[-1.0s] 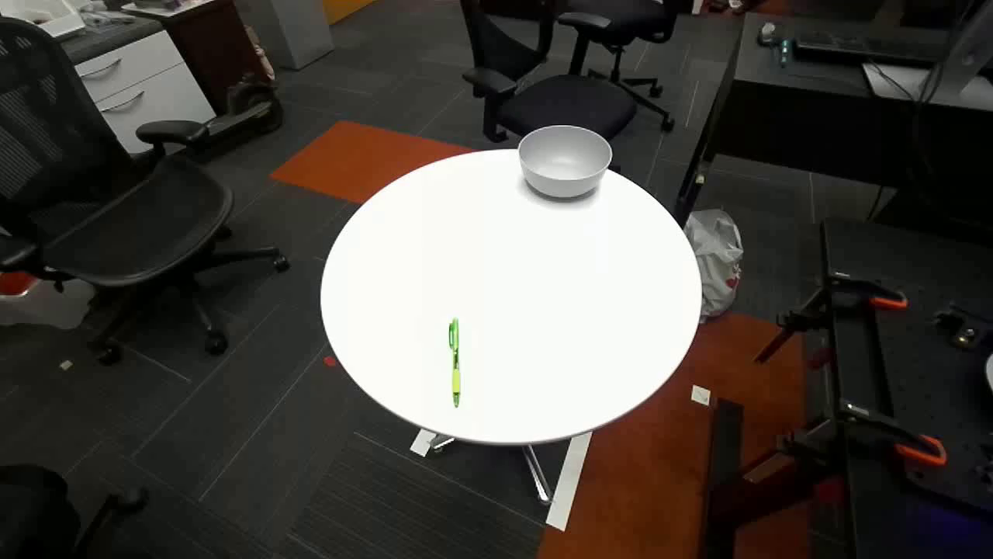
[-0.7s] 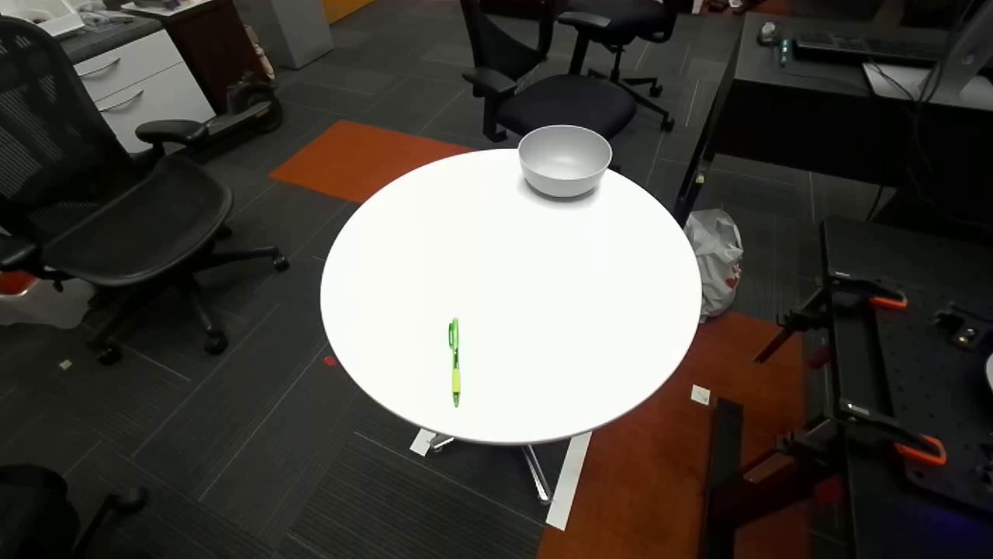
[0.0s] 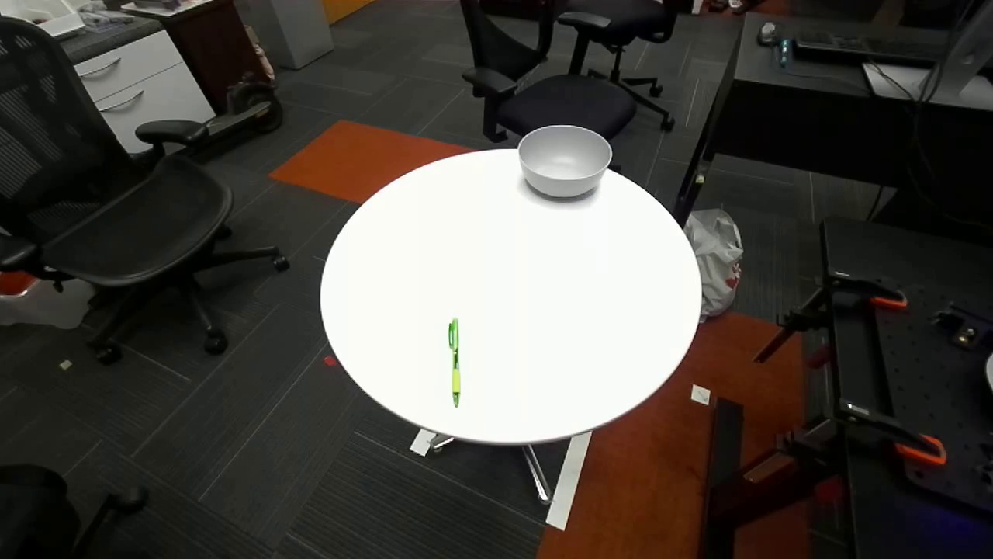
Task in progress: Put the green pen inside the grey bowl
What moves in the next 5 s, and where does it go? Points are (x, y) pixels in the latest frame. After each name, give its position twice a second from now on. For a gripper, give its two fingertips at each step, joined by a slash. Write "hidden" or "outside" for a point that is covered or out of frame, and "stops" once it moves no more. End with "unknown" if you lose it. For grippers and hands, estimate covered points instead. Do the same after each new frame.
gripper: outside (712, 125)/(674, 177) (583, 197)/(517, 234) (532, 257)/(453, 286) (505, 290)/(431, 313) (483, 312)/(415, 335) (479, 318)/(416, 339) (482, 326)/(421, 347) (487, 335)/(428, 357) (470, 351)/(441, 363) (454, 356)/(447, 358)

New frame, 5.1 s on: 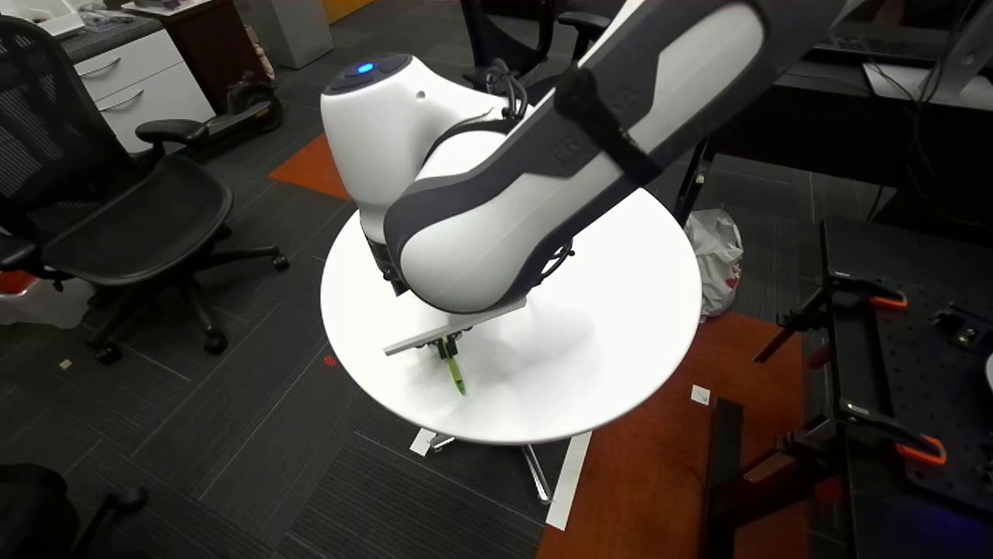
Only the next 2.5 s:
green pen: (450, 354) (460, 232) (517, 146) (559, 124) (570, 133) (563, 156)
gripper: (452, 351)/(445, 353) (443, 230)/(436, 231) (521, 125)/(514, 126) (566, 115)/(560, 116) (573, 118)/(566, 118) (575, 112)/(540, 116)

